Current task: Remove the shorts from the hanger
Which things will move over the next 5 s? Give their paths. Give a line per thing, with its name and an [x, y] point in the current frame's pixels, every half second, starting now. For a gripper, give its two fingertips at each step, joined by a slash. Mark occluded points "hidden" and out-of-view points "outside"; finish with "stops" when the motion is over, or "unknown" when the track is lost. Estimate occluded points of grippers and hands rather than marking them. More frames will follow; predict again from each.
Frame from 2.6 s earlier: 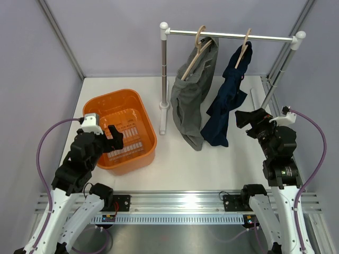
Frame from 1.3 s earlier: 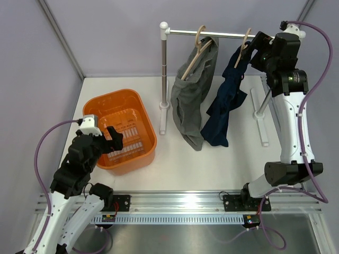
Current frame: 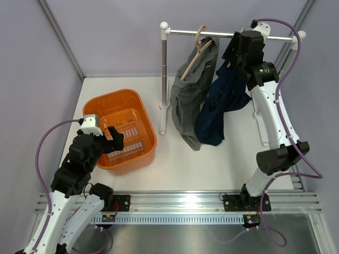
navy shorts: [222, 101] [224, 97] [224, 95] [226, 96] [229, 105] [231, 149] [219, 167] [218, 168] [221, 169] [226, 169] [229, 169]
beige hanger: [233, 61] [233, 60] [234, 60] [237, 62] [241, 75] [233, 120] [210, 143] [208, 144] [210, 143] [216, 142] [222, 138]
robot's left gripper: [103, 136]/[123, 134] [103, 136]/[123, 134] [103, 136]/[123, 134] [103, 136]/[123, 134] [104, 136]/[124, 135] [126, 133]/[143, 136] [167, 132]/[184, 140] [173, 133]/[188, 138] [183, 130]/[183, 130] [183, 123]/[184, 123] [188, 126]/[189, 126]
robot's right gripper: [228, 51]/[242, 57] [229, 53]/[238, 57] [236, 56]/[237, 56] [242, 56]/[243, 56] [246, 71]/[247, 71] [234, 116]/[234, 116] [208, 141]/[208, 141] [205, 143]/[205, 143] [206, 143]/[206, 143] [215, 143]/[216, 143] [224, 138]/[225, 138]

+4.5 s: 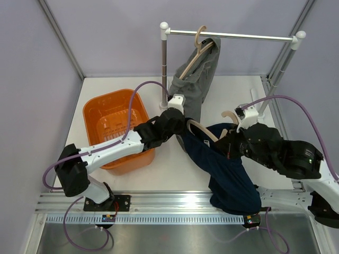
navy shorts: [227, 169] [229, 169] [226, 183] [216, 200] [172, 155] [129, 117] [110, 119] [120, 120] [116, 110] [110, 114] [124, 123]
beige hanger: [216, 142] [222, 138] [225, 126] [230, 116] [236, 113] [238, 116] [236, 118] [230, 122] [226, 122] [228, 121] [233, 118]
robot's left gripper: [184, 123]/[184, 123] [189, 127]/[189, 127] [216, 191]/[216, 191] [212, 209]/[212, 210] [147, 96]/[147, 97] [64, 49]/[65, 49] [58, 61]/[59, 61] [80, 49]/[81, 49] [53, 40]/[54, 40] [49, 39]/[50, 38] [90, 76]/[91, 76]
robot's right gripper: [217, 143]/[217, 143] [225, 137]/[225, 137] [226, 117]/[226, 117] [230, 98]/[230, 98] [241, 97]/[241, 97] [241, 100]/[242, 100] [238, 102]/[238, 102] [233, 105]/[234, 105] [227, 105]/[228, 105] [230, 105]/[230, 105] [236, 100]/[237, 100]

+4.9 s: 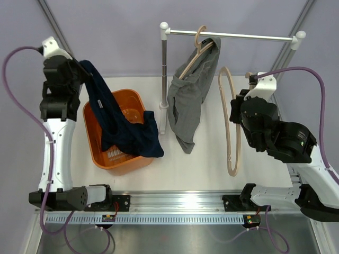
navy shorts: [122, 122] [130, 132] stops
beige hanger: [233, 118] [239, 116] [243, 107] [245, 87] [244, 71] [248, 64] [249, 67] [251, 68] stops
robot's left gripper: [83, 67]/[84, 66] [103, 114]/[117, 103] [115, 113]/[132, 107] [115, 126]/[133, 125] [116, 134]/[134, 134] [117, 135]/[135, 135] stops
robot's right gripper: [234, 101]/[235, 101] [240, 101]/[241, 101] [245, 92]/[245, 92] [245, 72]/[245, 72] [248, 53]/[248, 53] [249, 50]/[249, 50] [251, 54]/[251, 54] [253, 58]/[255, 58] [251, 60]/[259, 62] [269, 59]/[282, 65] [206, 56]/[220, 59]

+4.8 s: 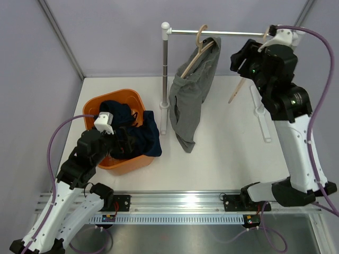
grey shorts: [192, 92] [192, 92] [192, 93] [193, 94] [193, 96] [192, 97] [193, 97] [200, 100] [208, 108] [219, 142] [220, 152]
beige hanger: [197, 60] [197, 60] [196, 60] [197, 60] [199, 61] [201, 61] [202, 61] [209, 65] [217, 75] [225, 111] [226, 120]
robot's left gripper: [117, 136]/[136, 138] [117, 137]/[135, 138] [117, 137]/[135, 138] [117, 137]/[136, 138] [118, 137]/[136, 138] [118, 137]/[136, 139] [118, 137]/[137, 139] [118, 137]/[137, 139] [119, 129]/[137, 131] [160, 104]/[180, 110] [180, 97]/[202, 103]
robot's right gripper: [233, 56]/[247, 60] [188, 55]/[203, 58] [190, 52]/[206, 56] [194, 48]/[209, 52] [198, 48]/[209, 51] [199, 51]/[206, 52] [203, 51]/[204, 51] [207, 51]/[207, 51] [212, 62]/[213, 62] [218, 99]/[218, 99] [219, 112]/[220, 112]

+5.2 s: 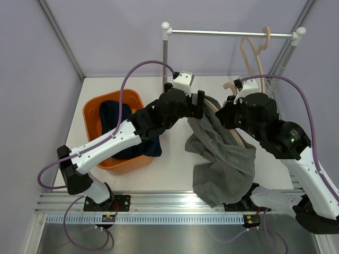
navy shorts: [130, 132] [130, 132] [130, 132] [130, 132] [130, 132] [130, 132] [130, 132] [130, 132] [131, 131] [135, 127] [136, 125]
grey shorts: [221, 155] [220, 156] [221, 157] [226, 162] [228, 164] [223, 187] [194, 181] [128, 83] [96, 100] [113, 86] [124, 93]
beige hanger: [226, 122] [225, 122] [224, 118] [226, 117] [225, 115] [215, 110] [212, 96] [221, 104] [223, 111] [224, 113] [223, 115]
orange plastic basket: [120, 131] [120, 131] [120, 131] [120, 131] [120, 131] [120, 131] [120, 131] [120, 131] [121, 130] [126, 127] [128, 125]
robot's left gripper: [183, 98]/[204, 103] [193, 104]/[194, 104] [190, 92]/[190, 92] [196, 95]/[196, 95] [189, 107]/[189, 107] [218, 178]/[218, 178] [198, 146]/[198, 147] [43, 12]/[43, 12] [136, 76]/[136, 76] [110, 26]/[110, 26] [89, 5]/[89, 5]
robot's right gripper: [218, 113]/[219, 113] [216, 114]/[217, 114] [219, 113]/[220, 113] [225, 113]/[226, 113] [226, 108]/[227, 108] [209, 95]/[210, 95] [208, 75]/[209, 75] [220, 82]/[221, 82] [221, 91]/[222, 91] [224, 93]/[224, 93] [221, 94]/[222, 94]

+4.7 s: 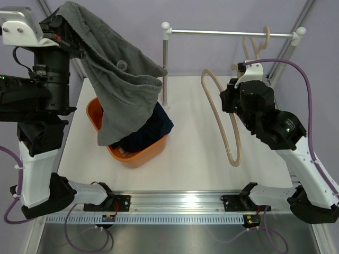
grey shorts: [121, 79] [126, 104] [126, 121] [126, 126] stops
beige hanger: [225, 114] [222, 116] [224, 117] [222, 117] [222, 102] [215, 79] [208, 64] stops
robot's left gripper: [68, 6]/[68, 6] [115, 34]/[115, 34] [125, 108]/[125, 108] [115, 114]/[130, 103] [113, 105]/[131, 101] [110, 129]/[129, 130] [108, 138]/[126, 139] stops
robot's right gripper: [223, 93]/[223, 93] [220, 95]/[221, 95] [220, 98]/[221, 98] [219, 99]/[220, 99] [216, 89]/[217, 89] [212, 56]/[213, 56] [204, 48]/[205, 48] [205, 50]/[206, 50] [206, 52]/[207, 52] [205, 55]/[211, 54] [211, 52]/[230, 51]

